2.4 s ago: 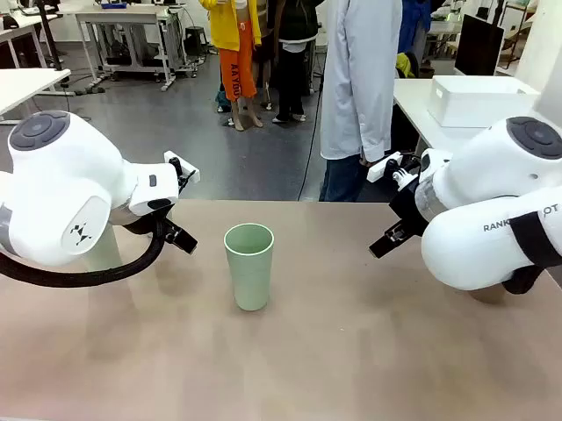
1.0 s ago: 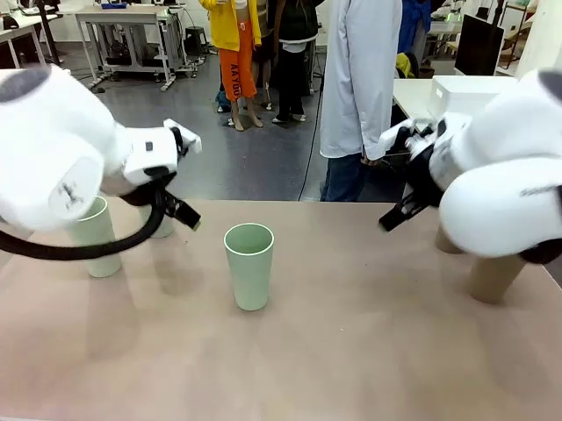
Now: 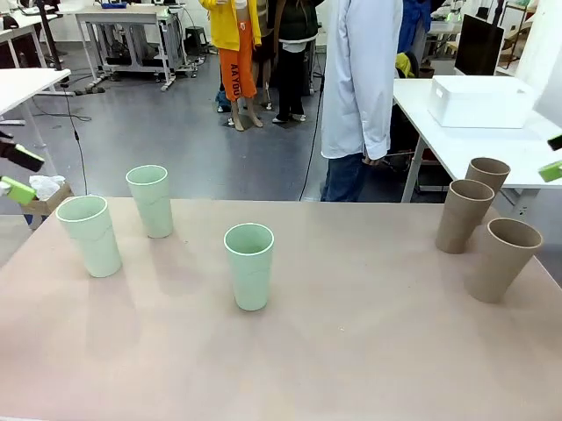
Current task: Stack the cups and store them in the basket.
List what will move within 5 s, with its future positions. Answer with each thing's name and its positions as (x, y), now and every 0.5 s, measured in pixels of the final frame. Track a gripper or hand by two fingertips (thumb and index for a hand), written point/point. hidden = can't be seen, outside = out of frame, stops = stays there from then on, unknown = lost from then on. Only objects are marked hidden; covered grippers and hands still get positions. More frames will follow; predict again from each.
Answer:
hand on the left: (380, 160)/(375, 165) (380, 160)/(375, 165) (380, 161)/(374, 166) (379, 161)/(374, 166) (376, 160)/(371, 165) (350, 159)/(346, 163) (319, 168)/(316, 175) (268, 196)/(264, 204) (224, 196)/(220, 205) (218, 196)/(214, 204) outside
robot's left gripper: (32, 199)/(44, 169) (9, 207)/(21, 173) (1, 195)/(11, 162) stops
robot's right gripper: (552, 151)/(543, 178) outside outside outside stops

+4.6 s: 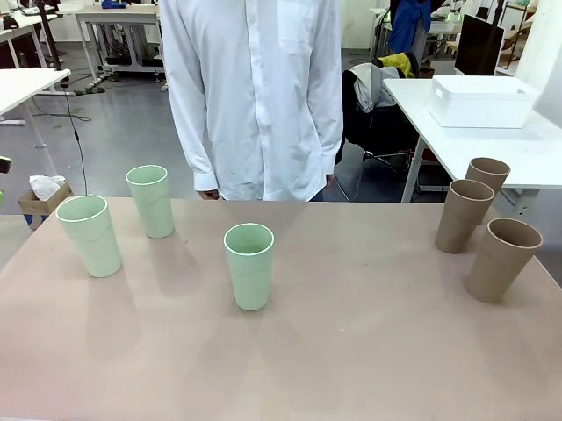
hand on the left: (219, 196)/(215, 203) outside (218, 196)/(214, 204) (223, 196)/(219, 204) (229, 195)/(225, 201) stops
hand on the right: (327, 182)/(328, 189) (330, 184)/(331, 190) (323, 192)/(325, 198) (323, 195)/(325, 202) (323, 194)/(326, 200) stops
robot's left gripper: outside/(9, 165) outside/(9, 165) outside/(9, 165) (9, 194)/(19, 167) (5, 178)/(20, 158) (23, 203)/(36, 180) (33, 224)/(46, 202) (32, 221)/(43, 199) (38, 234)/(49, 212) (56, 241)/(64, 219) (69, 241)/(76, 221)
robot's right gripper: outside outside outside outside outside (559, 155)/outside (544, 165)/(547, 177) (541, 166)/(545, 178) (519, 184)/(526, 198) (503, 189)/(511, 203) (499, 188)/(506, 201)

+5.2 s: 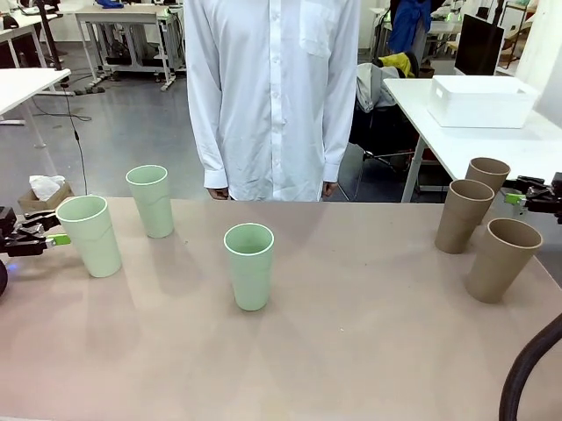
light green cup: (91, 236) (91, 236) (91, 236) (94, 236) (98, 236) (99, 237) (101, 238) (102, 238) (104, 237) stops
robot's left gripper: (71, 238)/(77, 218) (71, 241)/(79, 220) (73, 247)/(84, 226) (79, 248)/(91, 227) (84, 253)/(99, 232) (94, 257)/(111, 235) (97, 258)/(114, 235) (104, 256)/(120, 234) (111, 254)/(126, 231) stops
robot's right gripper: (498, 186)/(506, 199) (499, 187)/(506, 199) (493, 188)/(502, 199) (488, 190)/(497, 201) (486, 192)/(496, 202) (484, 194)/(494, 204) (479, 195)/(488, 205) (469, 193)/(478, 204) (459, 191)/(469, 202) stops

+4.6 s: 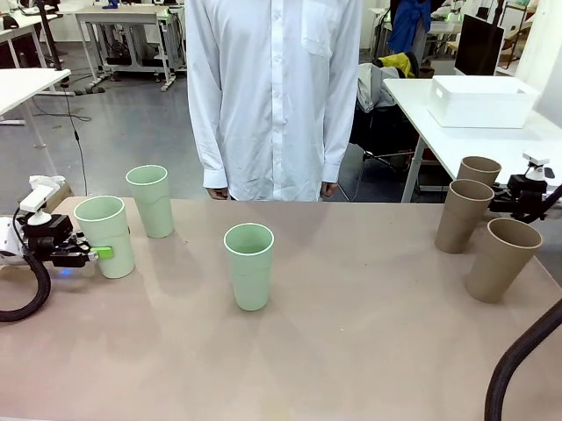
light green cup: (106, 237) (106, 237) (108, 236) (108, 235) (108, 235) (104, 225) (93, 169) (90, 138) (102, 135) (114, 151) (126, 170)
brown cup: (473, 190) (473, 190) (473, 190) (472, 190) (473, 190) (481, 178) (508, 125) (530, 108) (538, 122) (515, 152) (486, 186)
robot's left gripper: (114, 253)/(130, 230) (115, 254)/(130, 232) (119, 253)/(131, 234) (125, 248)/(132, 237) (119, 252)/(132, 233) (116, 241)/(129, 221) (107, 186)/(121, 166) (108, 155)/(121, 135) (128, 156)/(137, 135) (130, 159)/(139, 139) (156, 197)/(166, 172)
robot's right gripper: (459, 190)/(468, 201) (459, 188)/(469, 198) (458, 190)/(466, 198) (458, 192)/(463, 197) (459, 190)/(468, 200) (468, 175)/(477, 185) (497, 121)/(505, 131) (515, 106)/(527, 115) (521, 125)/(543, 138) (517, 125)/(538, 138) (454, 163)/(475, 184)

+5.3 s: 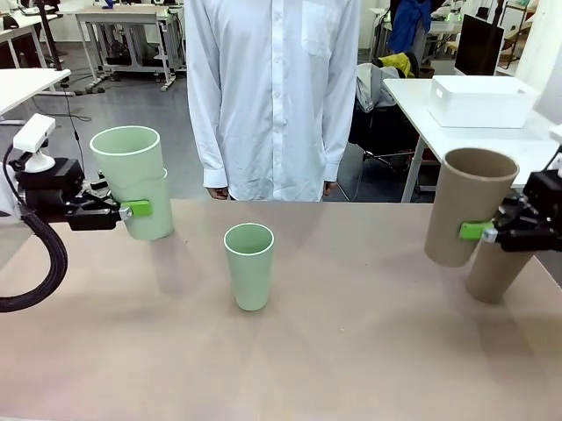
light green cup: (133, 182) (122, 190) (113, 196) (109, 199) (104, 202) stops
light green cup: (151, 201) (151, 201) (151, 201) (151, 201) (151, 201) (151, 201) (151, 201) (151, 201) (152, 201) (147, 191) (115, 139)
hand on the left: (228, 195)/(225, 200) (229, 195)/(226, 200) (230, 195)/(226, 200) (230, 195)/(226, 200) (229, 195)/(226, 200) (229, 195)/(226, 200) (206, 179)/(189, 181) (177, 159)/(142, 157) (165, 158)/(123, 161) (171, 171)/(132, 185) (145, 117)/(84, 124)
hand on the right: (324, 189)/(326, 196) (325, 189)/(326, 196) (325, 190)/(327, 196) (325, 190)/(327, 196) (325, 190)/(327, 196) (325, 190)/(327, 196) (359, 180)/(374, 181) (401, 166)/(434, 162) (431, 172)/(471, 169) (443, 193)/(480, 194) (454, 147)/(510, 136)
robot's left gripper: (152, 207)/(161, 181) (141, 222)/(155, 195) (130, 220)/(145, 191) (122, 228)/(139, 198) stops

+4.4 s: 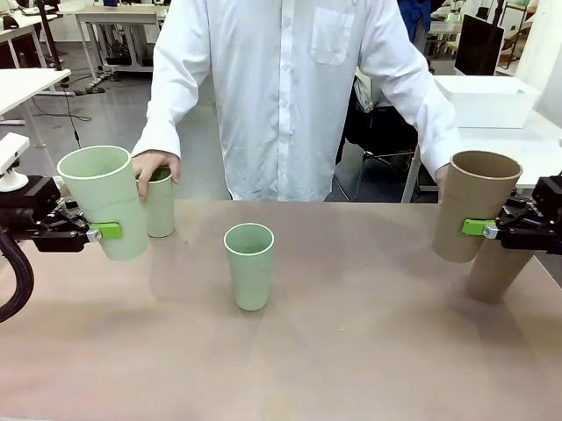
light green cup: (154, 201) (121, 150) (89, 99) (80, 97) (86, 129) (92, 160) (94, 173) stops
light green cup: (249, 266) (249, 266) (249, 266) (249, 266) (249, 266) (249, 266) (253, 212) (258, 122) (151, 0) (71, 56) (74, 119)
brown cup: hidden hidden (502, 115) (499, 128) (494, 149) (489, 170) (487, 178) stops
brown cup: (501, 260) (501, 260) (501, 260) (501, 260) (501, 260) (501, 260) (484, 198) (455, 96) (505, 19) (516, 69) (506, 130)
hand on the left: (177, 182)/(141, 197) (151, 128)/(93, 136) (125, 74)/(46, 75) (147, 85)/(73, 90) (202, 139)/(151, 155) (256, 192)/(230, 220) (273, 167)/(254, 195) (264, 88)/(242, 109) outside (83, 11)/(0, 4) (110, 74)/(8, 72)
hand on the right: (441, 202)/(474, 206) (451, 156)/(504, 148) (462, 111)/(534, 89) (470, 121)/(540, 102) (477, 167)/(529, 164) (483, 214)/(518, 225) (474, 167)/(499, 189) (454, 59)/(475, 90) outside (485, 47)/(560, 18) (463, 73)/(560, 70)

